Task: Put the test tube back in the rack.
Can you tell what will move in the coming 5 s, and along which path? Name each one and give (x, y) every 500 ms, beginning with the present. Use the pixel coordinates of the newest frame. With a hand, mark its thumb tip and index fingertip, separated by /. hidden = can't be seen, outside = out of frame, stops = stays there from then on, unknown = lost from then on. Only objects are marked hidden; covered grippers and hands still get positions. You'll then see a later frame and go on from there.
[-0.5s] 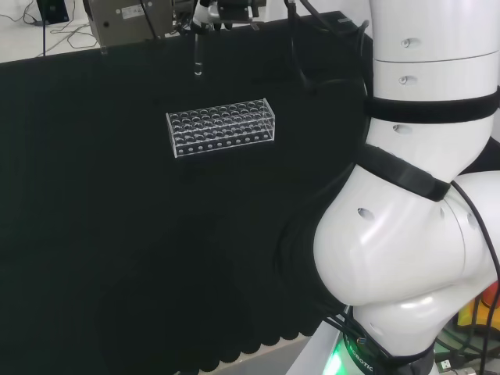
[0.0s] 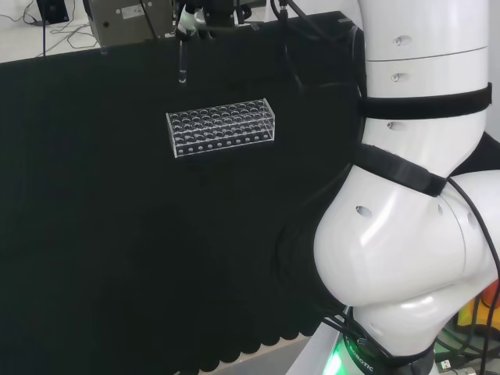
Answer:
clear test tube: (183, 58) (183, 67) (184, 77) (184, 87) (180, 91) (180, 93) (181, 93) (183, 91) (183, 93) (183, 96) (184, 99)
black and white robot hand: (182, 40)/(187, 36) (182, 49)/(186, 45) (182, 59)/(186, 55) (182, 69)/(186, 64) (179, 73)/(183, 68) (180, 76)/(184, 70) (180, 75)/(184, 70) (182, 73)/(186, 68) (182, 76)/(186, 71) (183, 79)/(186, 74) (183, 82)/(187, 76)

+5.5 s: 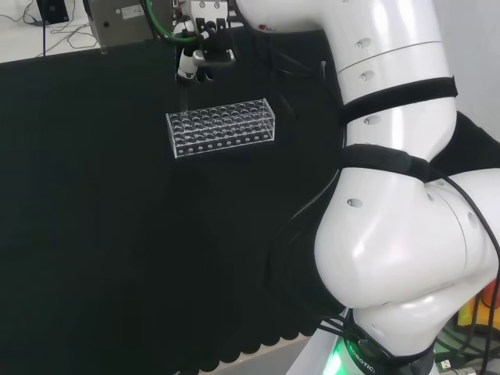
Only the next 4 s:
clear test tube: (184, 100) (183, 108) (183, 114) (183, 116) (184, 115) (184, 113) stops
black and white robot hand: (183, 84)/(187, 78) (181, 94)/(185, 88) (180, 101)/(184, 94) (181, 104)/(186, 98) (181, 104)/(186, 98) (183, 103)/(187, 97) (181, 100)/(187, 93) (176, 93)/(184, 85) (173, 86)/(182, 77)

